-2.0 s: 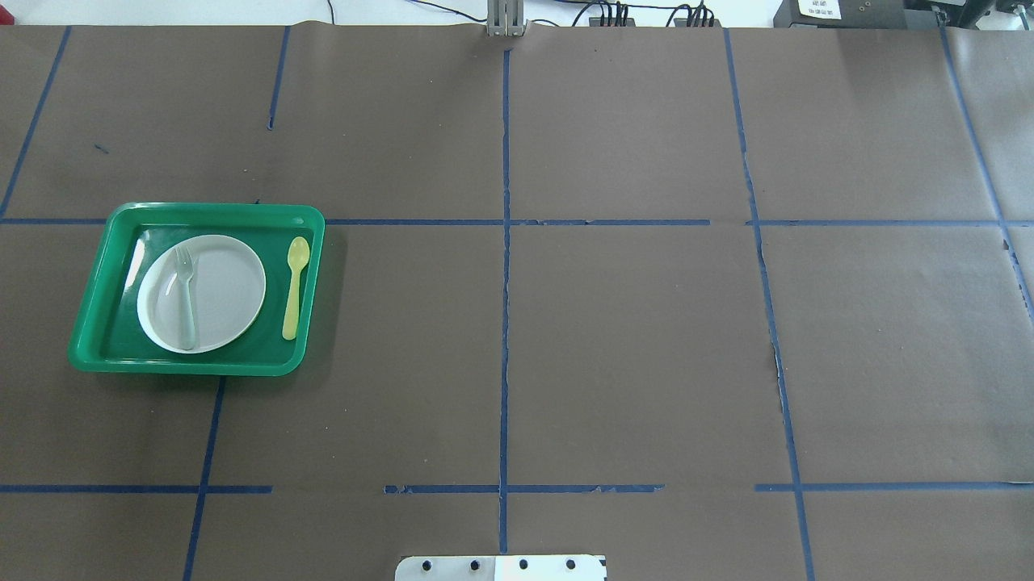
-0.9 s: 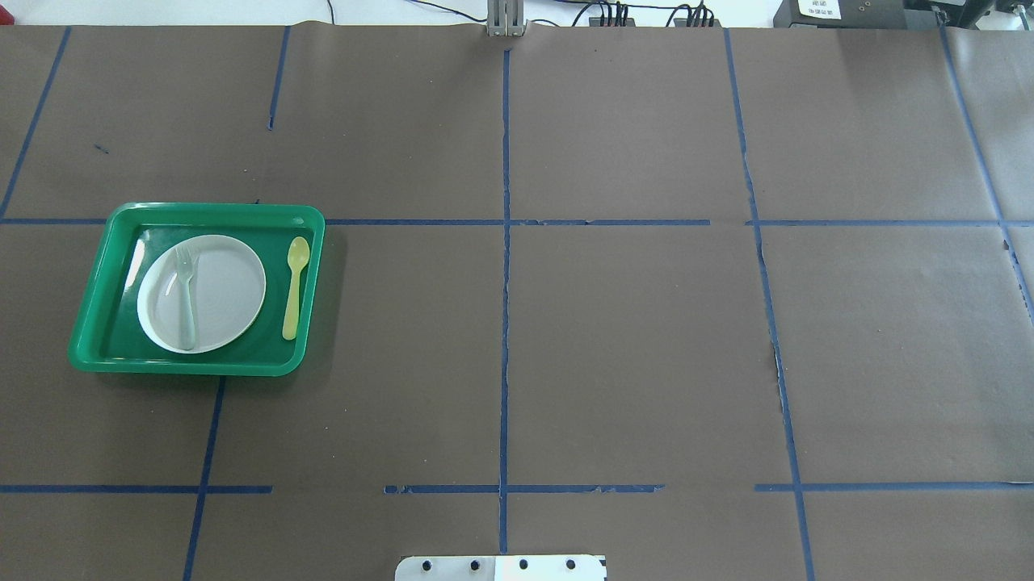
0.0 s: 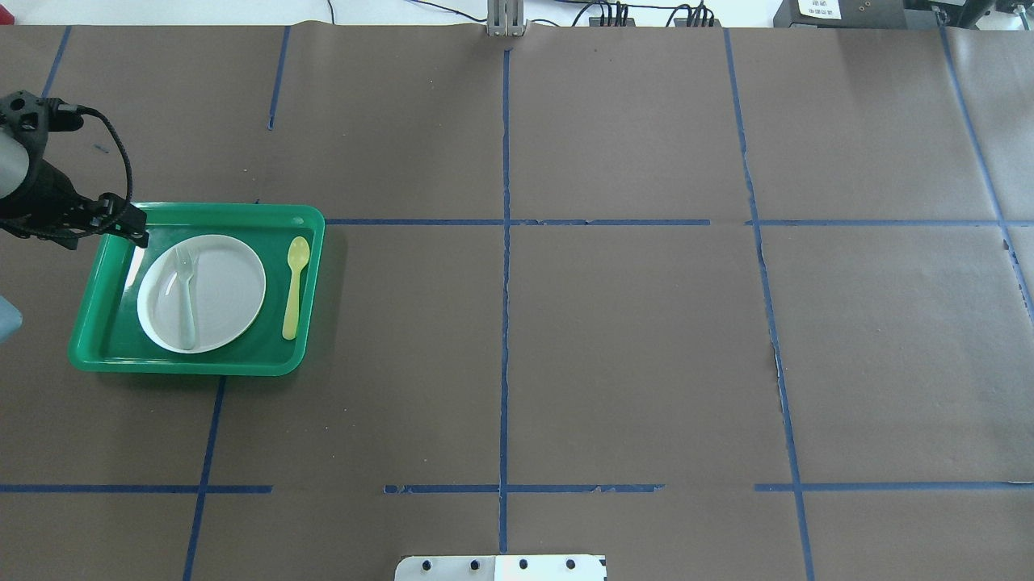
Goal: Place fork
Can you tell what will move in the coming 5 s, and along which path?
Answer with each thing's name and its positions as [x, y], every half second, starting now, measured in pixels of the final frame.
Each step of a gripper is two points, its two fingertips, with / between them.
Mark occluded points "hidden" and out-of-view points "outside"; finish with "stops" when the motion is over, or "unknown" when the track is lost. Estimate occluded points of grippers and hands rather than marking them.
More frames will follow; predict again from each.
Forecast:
pale green plastic fork: [186, 295] [186, 295] [186, 295] [186, 295] [186, 295] [187, 294] [184, 291] [153, 291] [102, 283] stops
robot's left gripper: [106, 257]/[170, 256] [149, 293]/[209, 289] [152, 299]/[211, 296] [160, 300]/[211, 297] [166, 301]/[208, 298] [184, 300]/[195, 299] [178, 297]/[189, 296] [152, 297]/[163, 297] [100, 288]/[111, 289] stops

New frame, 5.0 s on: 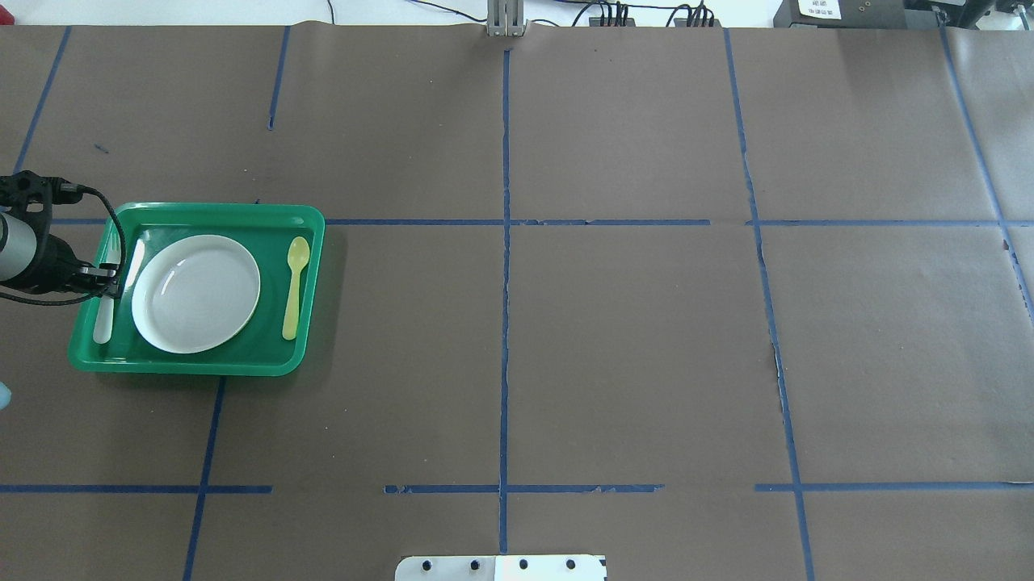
pale green plastic fork: [108, 284] [111, 284] [117, 285] [125, 286] [129, 287] stops
robot's left gripper: [106, 291]/[117, 291] [109, 291]/[120, 291] [116, 289]/[126, 289] [125, 291]/[135, 290] [125, 291]/[136, 291] [123, 291]/[137, 291] [106, 293]/[152, 293] [106, 286]/[163, 288] [13, 214]/[73, 227] outside outside

